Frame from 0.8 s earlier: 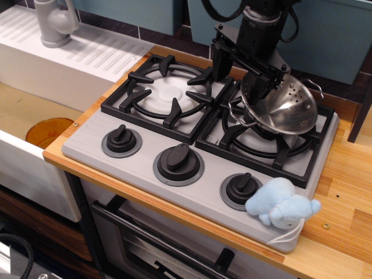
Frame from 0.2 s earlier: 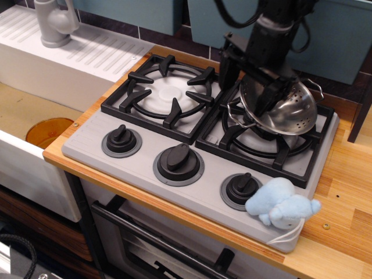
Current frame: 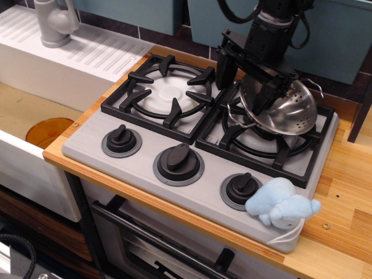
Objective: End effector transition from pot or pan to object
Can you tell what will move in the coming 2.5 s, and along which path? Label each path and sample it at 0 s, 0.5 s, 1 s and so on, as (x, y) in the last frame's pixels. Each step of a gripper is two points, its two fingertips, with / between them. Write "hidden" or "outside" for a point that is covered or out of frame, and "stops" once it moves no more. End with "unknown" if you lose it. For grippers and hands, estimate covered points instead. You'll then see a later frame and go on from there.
black robot gripper: (221, 90)/(256, 115) (220, 73)/(258, 98) (227, 84)/(271, 113) (242, 126)/(294, 161) (250, 163)/(303, 198) (255, 195)/(306, 229)

